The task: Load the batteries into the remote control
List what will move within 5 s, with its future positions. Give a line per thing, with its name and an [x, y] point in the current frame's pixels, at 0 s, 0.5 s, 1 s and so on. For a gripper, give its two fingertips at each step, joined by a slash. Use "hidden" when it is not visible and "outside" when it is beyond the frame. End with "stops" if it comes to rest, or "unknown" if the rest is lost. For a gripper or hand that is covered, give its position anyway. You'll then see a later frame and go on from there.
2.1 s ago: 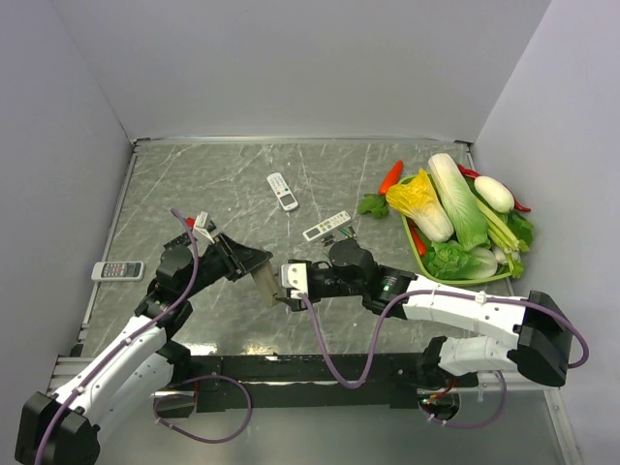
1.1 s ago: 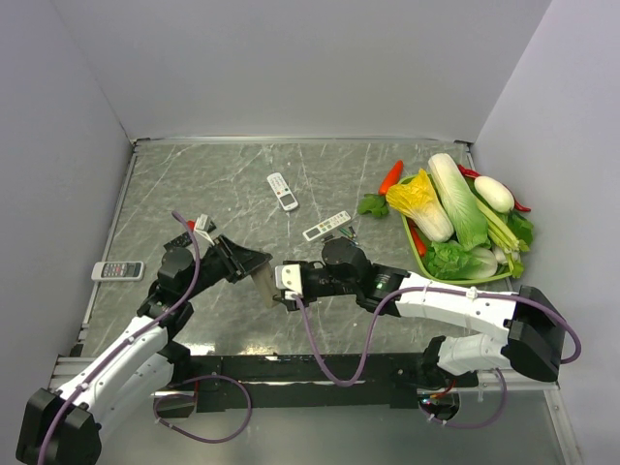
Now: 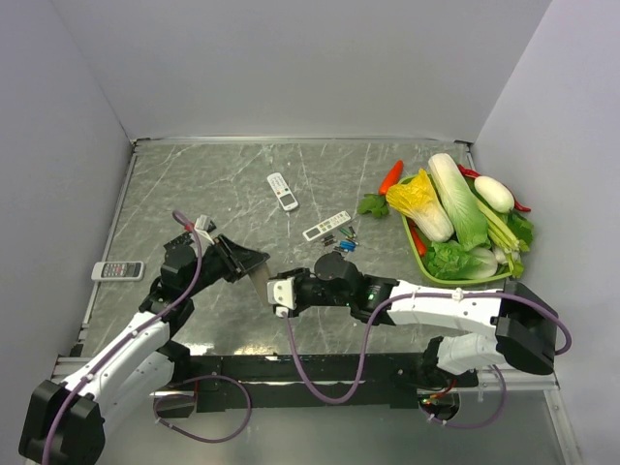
beige and white remote control: [261, 281] [263, 280] [259, 279] [258, 276] [260, 274] [269, 271] [285, 275] [294, 312] stops
robot's left gripper: [266, 258]/[268, 256] [271, 264]/[274, 262] [256, 257]/[259, 255] [252, 251]/[254, 249] [253, 249]/[254, 247] [255, 245]/[261, 245] [226, 221]/[250, 224] [217, 238]/[247, 245] [226, 244]/[254, 253] [282, 265]/[305, 287] [297, 291]/[311, 320]
robot's right gripper: [270, 295]/[269, 279] [261, 272]/[263, 258] [272, 283]/[285, 252] [260, 295]/[276, 274] [260, 288]/[266, 279] [278, 281]/[281, 273] [298, 284]/[302, 275] [296, 288]/[296, 288] [307, 300]/[317, 279] [336, 267]/[363, 255] [354, 265]/[383, 259]

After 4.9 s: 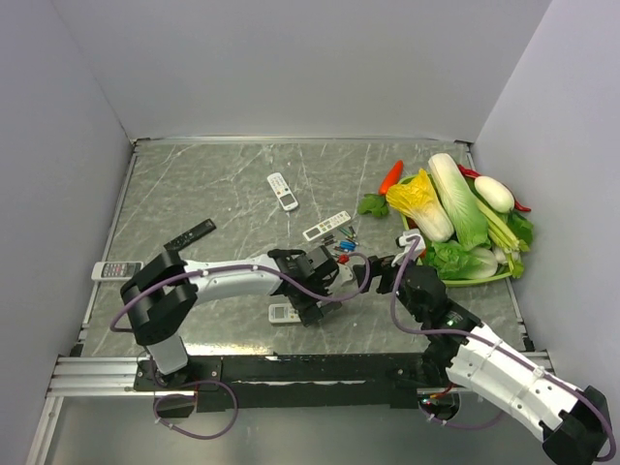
beige and white remote control: [294, 312] [294, 310] [287, 309] [292, 284] [292, 276] [290, 276] [285, 265] [280, 253] [279, 253] [278, 253] [281, 266]
robot's left gripper: [297, 292]/[311, 320] [300, 300]/[309, 323] [294, 297]/[303, 312] [293, 267]/[301, 280] [295, 260]/[298, 275] [293, 261]/[295, 277] [283, 253]/[292, 275] [283, 256]/[296, 269] [285, 258]/[293, 263] [285, 259]/[290, 262] [285, 270]/[289, 275]
robot's right gripper: [354, 265]/[382, 259] [359, 262]/[388, 256] [357, 262]/[385, 252] [322, 281]/[338, 255] [295, 302]/[300, 274] [289, 304]/[289, 288] [283, 295]/[288, 277] [279, 277]/[292, 262] [278, 279]/[292, 266] [278, 281]/[292, 268] [286, 267]/[305, 239]

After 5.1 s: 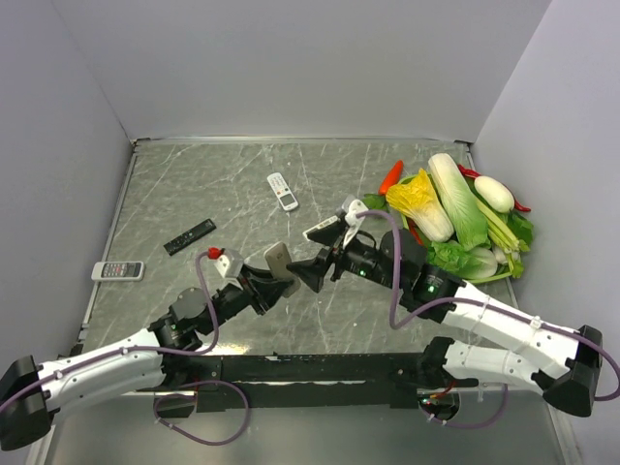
beige and white remote control: [282, 268] [296, 280] [292, 277] [292, 273] [291, 270] [285, 264] [286, 268] [285, 267] [281, 267] stops
robot's left gripper: [288, 274]/[292, 278] [301, 285]/[304, 291] [304, 280]/[311, 296] [306, 283]/[312, 296] [304, 284]/[307, 290] [298, 281]/[301, 285] [297, 286]/[300, 290] [295, 285]/[299, 289] [293, 285]/[297, 288] stops
robot's right gripper: [287, 264]/[306, 236] [281, 272]/[288, 259] [280, 269]/[283, 260] [282, 263]/[286, 254] [283, 262]/[288, 250] [303, 287]/[309, 246] [291, 299]/[289, 257] [288, 294]/[289, 253] [284, 292]/[284, 252] [280, 292]/[280, 255] [279, 291]/[280, 254]

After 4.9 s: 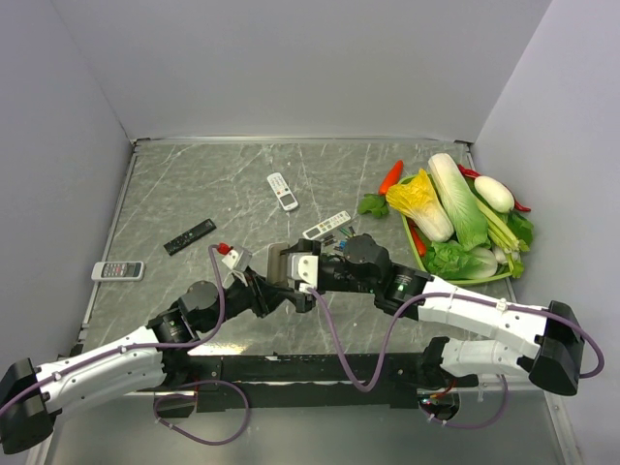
robot's right gripper: [278, 291]/[280, 253] [282, 309]/[278, 286] [291, 293]/[294, 254] [285, 288]/[288, 249] [282, 282]/[285, 243] [280, 282]/[283, 245] [280, 279]/[283, 247] [279, 279]/[281, 246] [275, 277]/[274, 254] [270, 296]/[268, 281] [284, 289]/[286, 256]

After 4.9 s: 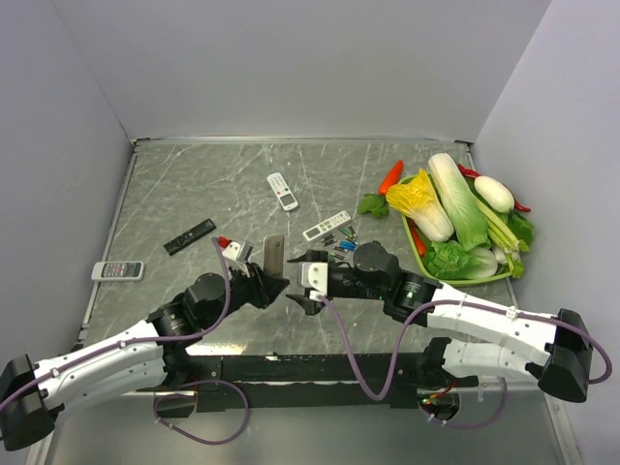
beige and white remote control: [273, 260] [274, 261] [275, 261] [275, 261] [275, 261] [274, 262] [273, 262] [271, 261] [269, 261] [265, 264] [261, 266]
robot's left gripper: [282, 277]/[287, 279] [286, 279]/[291, 281] [287, 278]/[291, 281] [288, 279]/[292, 281] [288, 279]/[292, 282] [286, 281]/[290, 283] [285, 281]/[289, 284] [283, 281]/[288, 283] [281, 282]/[286, 284] [276, 284]/[281, 286] [271, 285]/[276, 286]
robot's right gripper: [285, 293]/[286, 262] [278, 282]/[281, 248] [276, 281]/[278, 247] [276, 280]/[278, 246] [273, 276]/[276, 242] [274, 277]/[276, 245] [273, 277]/[275, 246] [270, 275]/[272, 246] [269, 276]/[270, 248] [265, 276]/[263, 252] [263, 283]/[262, 280]

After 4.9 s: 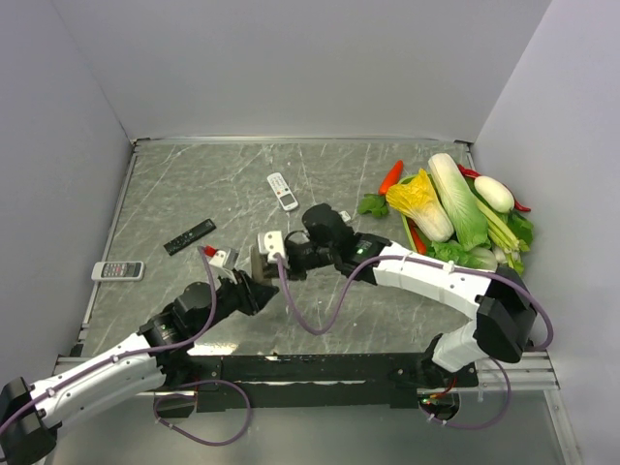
robot's right gripper: [263, 277]/[262, 271] [274, 289]/[274, 270] [278, 253]/[304, 232] [267, 249]/[292, 237] [263, 247]/[286, 234] [268, 271]/[280, 246] [277, 282]/[277, 251] [274, 281]/[272, 250] [271, 277]/[270, 246] [266, 276]/[265, 245] [266, 274]/[267, 246]

